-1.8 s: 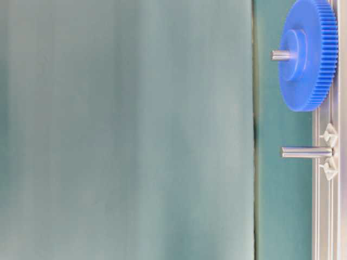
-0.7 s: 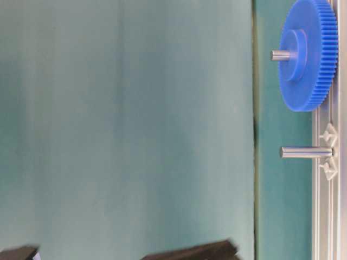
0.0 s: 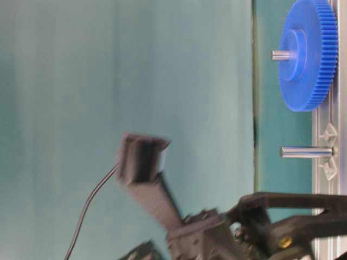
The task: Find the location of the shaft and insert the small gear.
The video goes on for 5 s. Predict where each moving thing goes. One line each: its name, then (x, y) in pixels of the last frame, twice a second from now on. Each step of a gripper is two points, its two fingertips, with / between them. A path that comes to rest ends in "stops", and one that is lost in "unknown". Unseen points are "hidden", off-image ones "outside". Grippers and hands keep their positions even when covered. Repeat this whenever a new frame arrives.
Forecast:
small blue gear: hidden hidden hidden hidden hidden hidden hidden hidden (343, 191) (274, 180) (260, 167)
black robot gripper: outside outside outside outside outside outside outside outside (346, 195)/(332, 177) (273, 180)/(259, 165) (257, 165)/(242, 153)

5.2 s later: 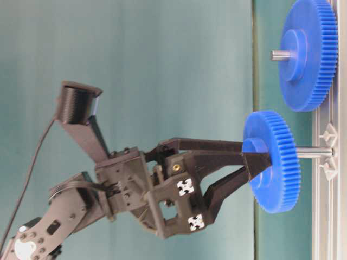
small blue gear: (272, 161) (277, 153) (280, 150) (279, 151) stops
black robot gripper: (271, 159)/(255, 148) (276, 147)/(261, 141) (281, 138)/(266, 132) (278, 141)/(264, 136) (276, 145)/(263, 139) (274, 146)/(263, 140) (272, 148)/(261, 142) (263, 158)/(248, 151) (235, 161)/(222, 156) (218, 159)/(212, 157) (239, 153)/(236, 152)

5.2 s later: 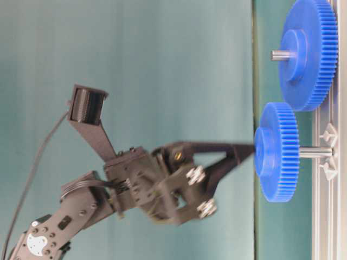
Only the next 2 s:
small blue gear: (277, 152) (278, 152) (279, 152) (291, 152) (305, 152)
black robot gripper: (255, 148)/(253, 148) (226, 142)/(223, 141) (245, 144)/(242, 143) (238, 147)/(235, 144) (203, 158)/(201, 155)

